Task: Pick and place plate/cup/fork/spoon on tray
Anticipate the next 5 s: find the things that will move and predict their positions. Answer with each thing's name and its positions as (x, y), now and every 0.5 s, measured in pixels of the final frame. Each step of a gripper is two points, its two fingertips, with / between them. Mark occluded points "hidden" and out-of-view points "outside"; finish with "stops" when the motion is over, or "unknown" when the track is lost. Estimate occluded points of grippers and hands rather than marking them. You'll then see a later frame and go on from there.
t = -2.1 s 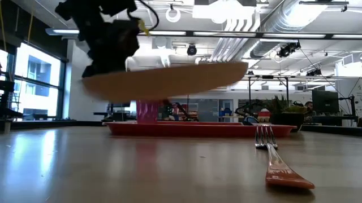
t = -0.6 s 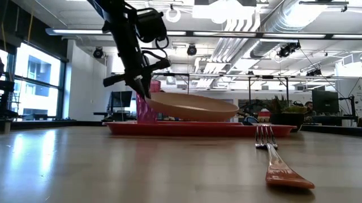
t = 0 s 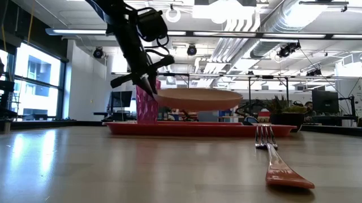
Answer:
peach plate: (198, 100) (200, 111) (198, 115) (199, 118) (199, 119) (199, 119) stops
robot's left gripper: (156, 99)/(156, 99) (157, 109)/(157, 109) (156, 113)/(156, 113) (155, 118)/(155, 118) (155, 119)/(156, 119) (156, 119)/(156, 119) (155, 119)/(156, 119) (153, 120)/(157, 119) (153, 114)/(158, 112) (158, 93)/(162, 90) (158, 55)/(162, 51)

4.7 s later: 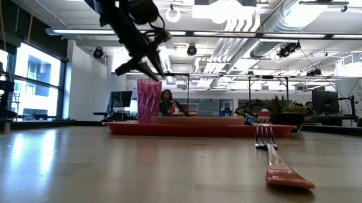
peach plate: (198, 122) (198, 122) (198, 122) (198, 122) (198, 122) (198, 122) (196, 122) (196, 122) (196, 122) (194, 122) (190, 122)
robot's left gripper: (159, 81)/(163, 78) (154, 36)/(157, 33) (142, 8)/(143, 4) (137, 14)/(138, 10) (136, 17)/(137, 14) stops
robot's right gripper: outside (225, 10)/(229, 12) (239, 49)/(244, 50) (246, 87)/(251, 87) (247, 109)/(252, 109) (242, 116)/(247, 116) (237, 118)/(242, 119) (235, 109)/(240, 110) (236, 113)/(241, 114) (233, 121)/(238, 122) (230, 121)/(236, 122)

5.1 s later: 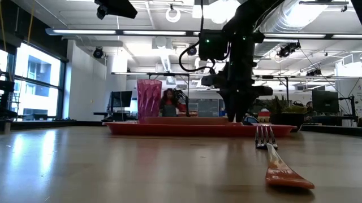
fork with orange handle: (278, 158) (278, 158) (278, 158) (278, 158) (278, 158) (278, 158) (288, 158) (292, 147) (260, 99) (255, 84) (251, 95)
robot's right gripper: (231, 121)/(237, 122) (224, 103)/(232, 106) (238, 88)/(250, 91) (257, 88)/(272, 91) (259, 122)/(275, 126) (259, 146)/(275, 149) (271, 153)/(273, 153) (262, 131)/(263, 131) (248, 93)/(248, 93) (244, 79)/(244, 79) (239, 86)/(239, 86)

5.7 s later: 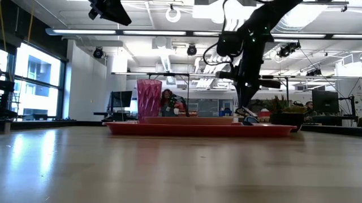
fork with orange handle: (245, 110) (244, 119) (244, 118) (243, 122) (244, 125) stops
robot's left gripper: (129, 25)/(131, 24) (130, 26)/(132, 25) (135, 32)/(137, 31) (136, 34)/(139, 33) (134, 36)/(136, 36) stops
robot's right gripper: (241, 108)/(241, 108) (239, 117)/(239, 117) (237, 114)/(237, 114) (239, 122)/(239, 122) (241, 129)/(241, 129) (240, 129)/(240, 129) (238, 129)/(242, 130) (237, 121)/(240, 122) (234, 118)/(238, 119) (204, 94)/(207, 96) (198, 68)/(199, 70)

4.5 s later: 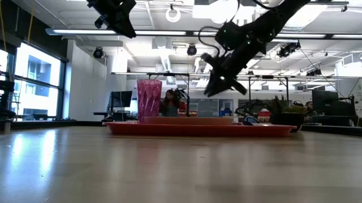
robot's left gripper: (133, 37)/(135, 37) (133, 37)/(136, 36) (133, 37)/(136, 36) (133, 37)/(136, 36) (133, 37)/(136, 36) (133, 37)/(136, 36) (133, 37)/(136, 36) (134, 37)/(136, 36) (138, 33)/(141, 32) (142, 19)/(144, 16) (119, 10)/(118, 5)
robot's right gripper: (204, 94)/(207, 96) (198, 68)/(199, 70) (217, 89)/(219, 90) (221, 104)/(227, 105) (221, 111)/(226, 112) (223, 118)/(229, 119) (228, 119)/(234, 120) (224, 115)/(230, 116) (203, 89)/(208, 91) (175, 36)/(179, 42) outside

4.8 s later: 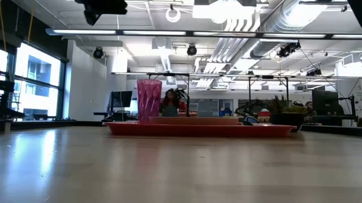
robot's left gripper: (128, 14)/(129, 9) (101, 23)/(99, 17) (86, 46)/(82, 41) (86, 44)/(83, 39) (92, 49)/(90, 46) (94, 51)/(94, 48) (97, 49)/(96, 46) (92, 48)/(89, 45) stops
robot's right gripper: outside outside outside outside (290, 14)/(288, 21) (297, 28)/(294, 35) (286, 50)/(286, 56) (284, 60)/(283, 66) stops

